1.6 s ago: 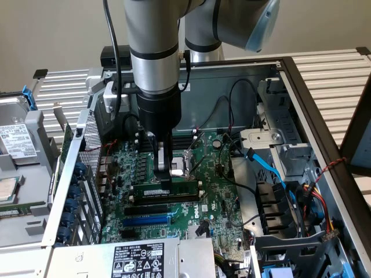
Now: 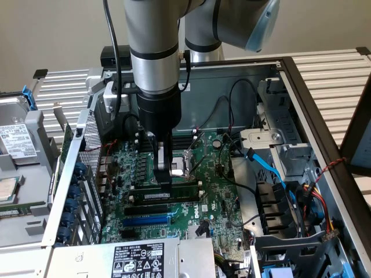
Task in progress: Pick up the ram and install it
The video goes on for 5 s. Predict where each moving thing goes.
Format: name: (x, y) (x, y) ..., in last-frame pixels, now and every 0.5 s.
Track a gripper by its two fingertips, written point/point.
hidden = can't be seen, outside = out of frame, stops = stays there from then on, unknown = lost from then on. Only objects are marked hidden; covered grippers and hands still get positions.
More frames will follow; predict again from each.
black two-finger gripper: (166, 192)/(166, 184) (166, 192)/(166, 183) (166, 191)/(166, 183) (166, 191)/(166, 182) (166, 190)/(166, 182) (166, 189)/(166, 183) (166, 187)/(166, 183) stops

